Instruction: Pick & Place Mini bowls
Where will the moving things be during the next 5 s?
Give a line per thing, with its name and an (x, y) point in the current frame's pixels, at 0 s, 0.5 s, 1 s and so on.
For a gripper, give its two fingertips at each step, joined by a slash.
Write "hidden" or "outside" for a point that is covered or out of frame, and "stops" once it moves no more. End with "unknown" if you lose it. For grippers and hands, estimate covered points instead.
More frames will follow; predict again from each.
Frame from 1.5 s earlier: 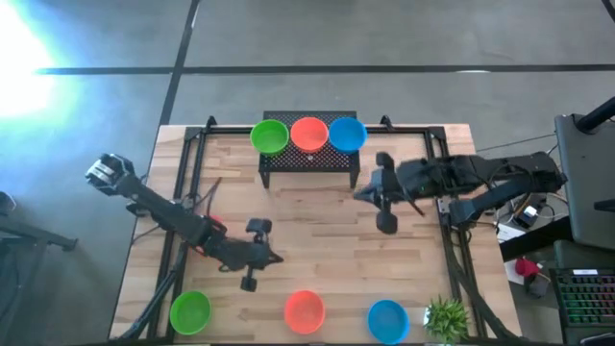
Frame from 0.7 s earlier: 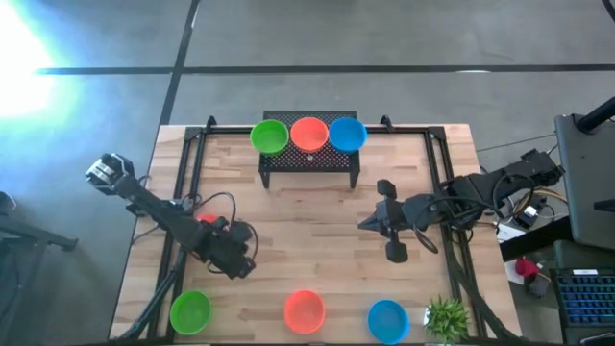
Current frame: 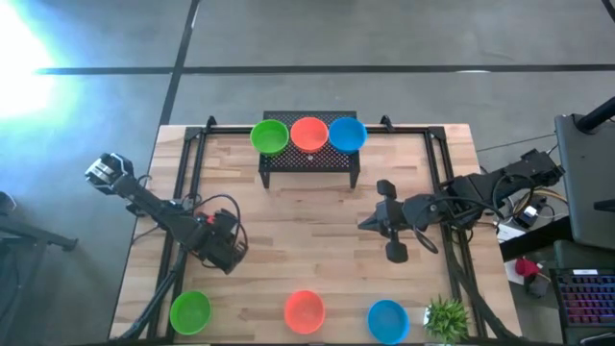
red mini bowl: (209, 235) (208, 235) (207, 234) (207, 234) (216, 225) (238, 186) (276, 141) (305, 135) stops
robot's left gripper: (232, 237)/(233, 238) (224, 234)/(228, 236) (224, 237)/(228, 240) (223, 243)/(223, 243) (232, 242)/(232, 242) (253, 202)/(253, 202) (283, 155)/(283, 155) (309, 151)/(309, 151) (310, 145)/(310, 145) stops

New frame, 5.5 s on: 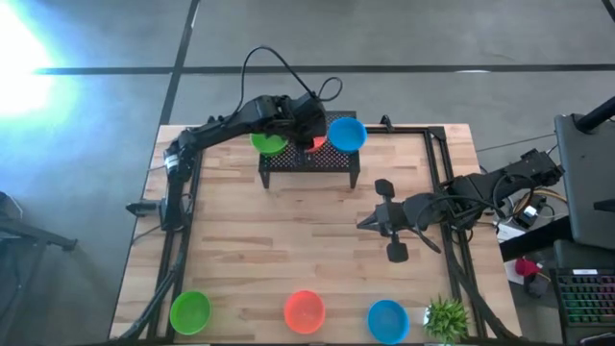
blue mini bowl: (387, 321) (387, 321) (387, 321) (387, 321) (387, 321) (387, 321) (387, 321) (387, 318) (383, 305) (380, 292) (375, 270)
robot's left gripper: (312, 135)/(312, 140) (308, 155)/(307, 161) (311, 203)/(310, 209) (308, 217)/(307, 223) (309, 220)/(308, 226) (307, 229)/(306, 235) stops
robot's right gripper: (358, 227)/(358, 227) (361, 227)/(361, 227) (379, 256)/(379, 256) (386, 290)/(386, 290) (376, 303)/(376, 302) (381, 306)/(379, 298) (384, 305)/(382, 297) (385, 302)/(383, 296) (383, 300)/(383, 300) (381, 292)/(381, 292) (372, 251)/(372, 251)

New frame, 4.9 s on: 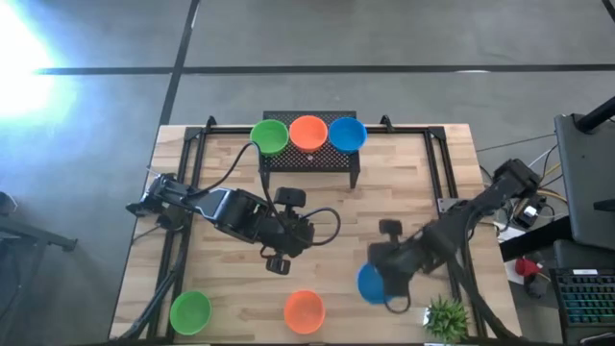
blue mini bowl: (378, 282) (367, 218) (363, 158) (359, 132) (355, 132) (351, 132) (349, 133) stops
robot's left gripper: (307, 229)/(306, 235) (307, 229)/(305, 235) (307, 229)/(305, 235) (307, 226)/(306, 232) (308, 225)/(306, 231) (308, 225)/(306, 231) (306, 225)/(305, 231) (305, 225)/(303, 231) (300, 228)/(299, 235) (297, 254)/(296, 259) (306, 278)/(305, 284)
robot's right gripper: (374, 262)/(374, 262) (369, 203)/(369, 203) (374, 134)/(374, 134) (362, 119)/(362, 119) (359, 122)/(359, 122) (360, 122)/(360, 122) (358, 122)/(360, 119) (360, 117)/(362, 114) (360, 133)/(360, 133) (362, 172)/(362, 172) (368, 203)/(368, 203)

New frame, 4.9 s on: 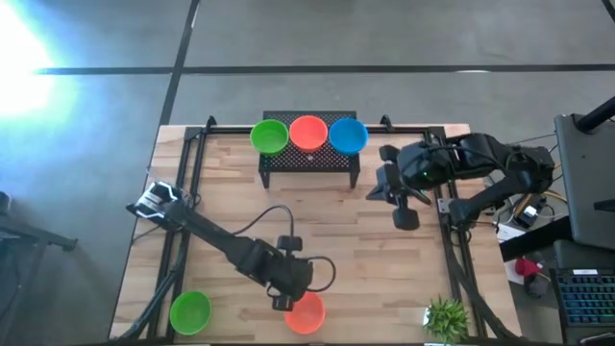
red mini bowl: (304, 311) (304, 311) (303, 309) (297, 311) (294, 279) (293, 225) (297, 167) (305, 132) (305, 125) stops
robot's left gripper: (304, 274)/(303, 280) (309, 290)/(308, 296) (303, 289)/(302, 294) (300, 293)/(299, 293) (301, 285)/(301, 285) (296, 221)/(296, 221) (290, 147)/(290, 147) (299, 113)/(299, 113) stops
robot's right gripper: (368, 198)/(368, 198) (369, 208)/(369, 208) (369, 208)/(369, 208) (368, 205)/(368, 205) (367, 204)/(367, 204) (368, 204)/(368, 204) (368, 204)/(368, 204) (368, 204)/(368, 204) (367, 197)/(367, 197) (366, 179)/(366, 179) (366, 179)/(366, 179)

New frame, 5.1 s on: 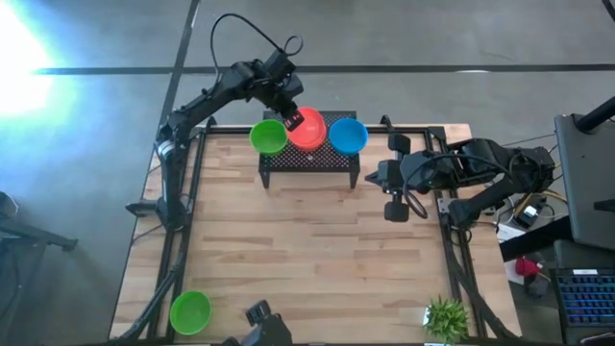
robot's left gripper: (296, 111)/(296, 112) (294, 102)/(297, 106) (303, 99)/(303, 99) (304, 106)/(304, 106) (293, 123)/(293, 123) (269, 199)/(269, 199) (237, 246)/(237, 246) (227, 257)/(227, 257) (216, 266)/(216, 266) (205, 279)/(203, 284) (202, 291)/(200, 295)

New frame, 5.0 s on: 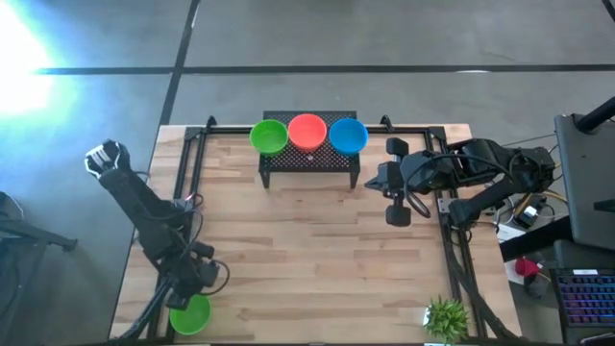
green mini bowl: (190, 312) (190, 312) (189, 311) (187, 311) (205, 300) (239, 252) (249, 208) (258, 163) (265, 128) stops
robot's left gripper: (202, 291)/(200, 295) (203, 295)/(201, 299) (202, 295)/(199, 299) (200, 301)/(200, 301) (217, 287)/(217, 287) (245, 237)/(245, 237) (255, 161)/(255, 161) (255, 131)/(255, 131) (259, 113)/(259, 113) (258, 118)/(258, 118) (258, 117)/(259, 119)

